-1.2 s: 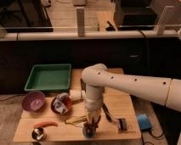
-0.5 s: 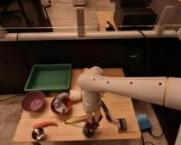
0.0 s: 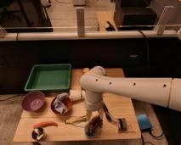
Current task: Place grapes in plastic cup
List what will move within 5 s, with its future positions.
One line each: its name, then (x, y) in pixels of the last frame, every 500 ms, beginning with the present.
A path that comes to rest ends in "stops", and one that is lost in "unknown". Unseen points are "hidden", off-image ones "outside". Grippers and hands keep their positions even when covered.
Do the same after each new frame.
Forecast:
bunch of red grapes: (94, 125) (104, 133) hidden hidden hidden hidden hidden hidden hidden hidden hidden

